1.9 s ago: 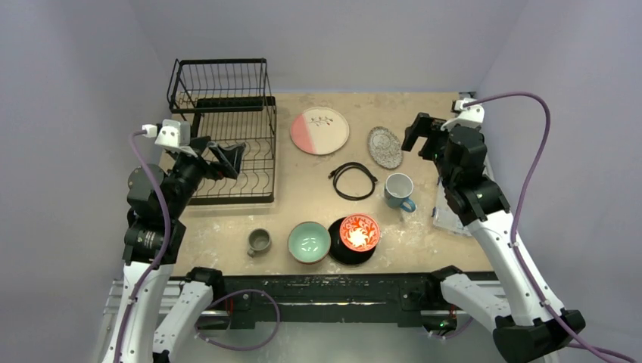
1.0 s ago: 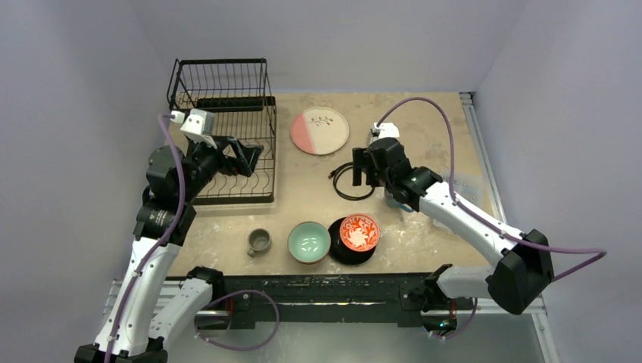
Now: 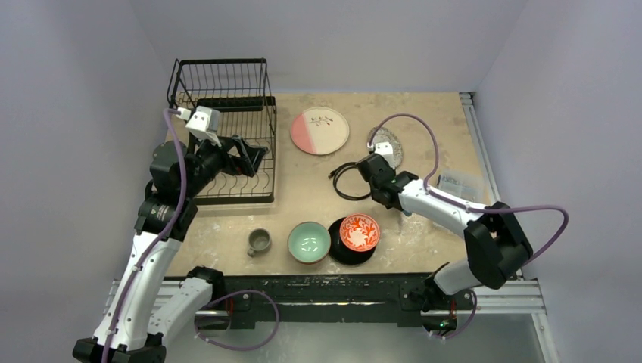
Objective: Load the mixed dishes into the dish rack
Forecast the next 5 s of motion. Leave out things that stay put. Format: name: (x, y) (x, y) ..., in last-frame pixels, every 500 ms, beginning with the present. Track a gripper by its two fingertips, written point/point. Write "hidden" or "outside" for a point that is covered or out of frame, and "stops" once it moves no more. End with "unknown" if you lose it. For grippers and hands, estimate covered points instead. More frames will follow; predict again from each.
blue mug: (399, 192) (392, 171) (336, 173) (319, 149) (306, 142) (299, 137) (276, 139) (260, 142) (252, 149) hidden hidden
robot's left gripper: (237, 139)/(266, 147) (249, 141)/(276, 149) (274, 148)/(295, 159) (290, 150)/(305, 159) (299, 153)/(304, 155) (301, 156)/(303, 156) (271, 159)/(275, 159) (257, 158)/(261, 158) (243, 171)/(247, 171) (242, 181)/(246, 180) (245, 164)/(249, 162)
robot's right gripper: (385, 190)/(387, 190) (387, 162)/(389, 163) (344, 161)/(344, 162) (332, 138)/(330, 138) (320, 131)/(318, 133) (314, 127)/(313, 128) (305, 159)/(316, 171) (360, 176)/(390, 177) (371, 180)/(400, 180) (368, 184)/(396, 182) (368, 185)/(395, 183)

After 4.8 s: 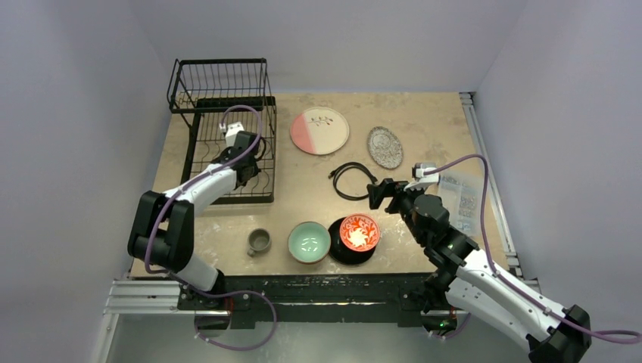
blue mug: hidden hidden hidden (249, 144) (251, 140) (250, 138) (249, 137) (250, 136) (251, 128) (252, 118) (255, 114)
robot's left gripper: (243, 170)/(247, 169) (248, 161)/(252, 160) (241, 167)/(259, 161) (242, 167)/(256, 160) (250, 154)/(260, 148) (248, 151)/(260, 143) (237, 162)/(248, 150) (245, 157)/(248, 142) (246, 140)/(249, 129) (246, 128)/(250, 117) (249, 133)/(254, 120)

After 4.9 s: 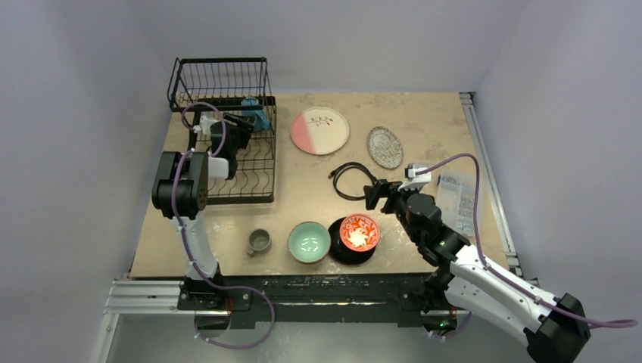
orange and white patterned bowl: (359, 233) (359, 233) (359, 233) (359, 233) (359, 232) (357, 228) (355, 222) (356, 215) stops
robot's left gripper: (249, 130)/(255, 117) (234, 153)/(242, 138) (231, 149)/(248, 142) (217, 160)/(243, 157) (215, 161)/(240, 158) (233, 160)/(255, 161) (243, 160)/(263, 163) (290, 193)/(305, 214) (339, 213)/(343, 239) (358, 218)/(355, 234) (358, 222)/(355, 233)
robot's right gripper: (365, 186)/(392, 184) (365, 186)/(392, 184) (364, 191)/(390, 189) (368, 205)/(393, 208) (367, 220)/(384, 223) (368, 218)/(380, 219) (371, 216)/(372, 216) (374, 210)/(376, 210) stops

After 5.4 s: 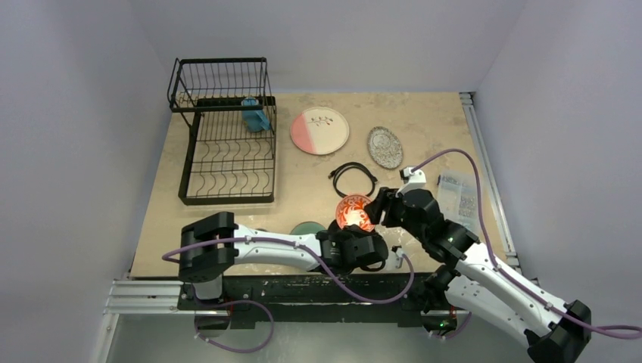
orange and white patterned bowl: (355, 214) (292, 175) (265, 168) (243, 160) (243, 146) (251, 140) (255, 139) (256, 141) (254, 139) (250, 141) (249, 143)
robot's left gripper: (355, 225)/(355, 228) (309, 191)/(311, 194) (246, 167)/(249, 167) (246, 150)/(247, 149) (242, 136)/(242, 135) (255, 131)/(255, 130) (257, 130)/(256, 128) (258, 133)/(258, 132) (257, 128)/(257, 127) (250, 133)/(250, 132) (250, 134)/(250, 133)
robot's right gripper: (366, 207)/(382, 206) (367, 192)/(396, 190) stops

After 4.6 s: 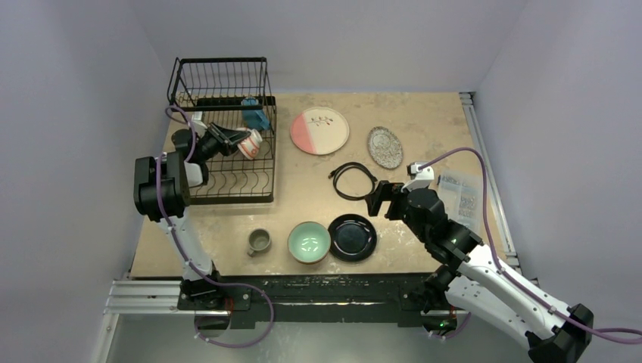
robot's left gripper: (250, 135)/(250, 133) (250, 135)/(250, 133) (244, 144)/(247, 137) (243, 169)/(249, 154) (252, 188)/(264, 183) (277, 218)/(290, 217) (281, 224)/(293, 223) (282, 231)/(296, 230) (277, 229)/(293, 229) (275, 220)/(292, 223) (290, 230)/(306, 236)
robot's right gripper: (366, 196)/(395, 195) (366, 196)/(395, 195) (366, 196)/(395, 195) (365, 196)/(394, 196) (357, 202)/(384, 201) (325, 229)/(347, 223) (320, 236)/(336, 232) (323, 236)/(331, 234) (325, 233)/(328, 232) (333, 228)/(336, 228) (336, 227)/(338, 226)

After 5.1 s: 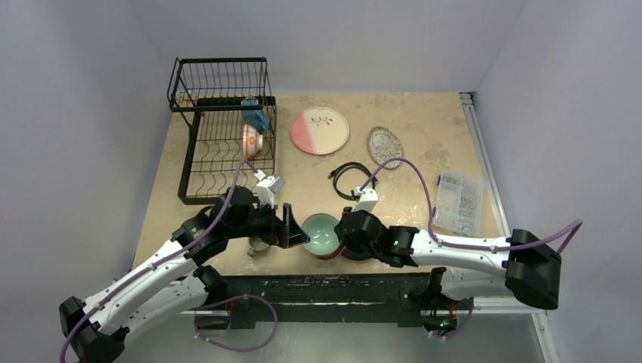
pale green bowl: (322, 235) (311, 239) (305, 241) (311, 232) (311, 230) (306, 221) (287, 206) (236, 174) (216, 153) (213, 144) (220, 134)
robot's left gripper: (293, 232)/(309, 238) (295, 232)/(311, 239) (297, 232)/(313, 244) (314, 228)/(317, 260) (306, 236)/(304, 249) (307, 241)/(307, 244) (288, 224)/(289, 227) (246, 169)/(248, 169) (218, 145)/(219, 143) (219, 135)/(219, 134) (227, 127)/(227, 125)
robot's right gripper: (336, 228)/(339, 228) (322, 232)/(324, 232) (319, 231)/(321, 231) (324, 222)/(326, 222) (325, 224)/(327, 224) (324, 206)/(338, 205) (343, 197)/(363, 195) (335, 207)/(355, 202) stops

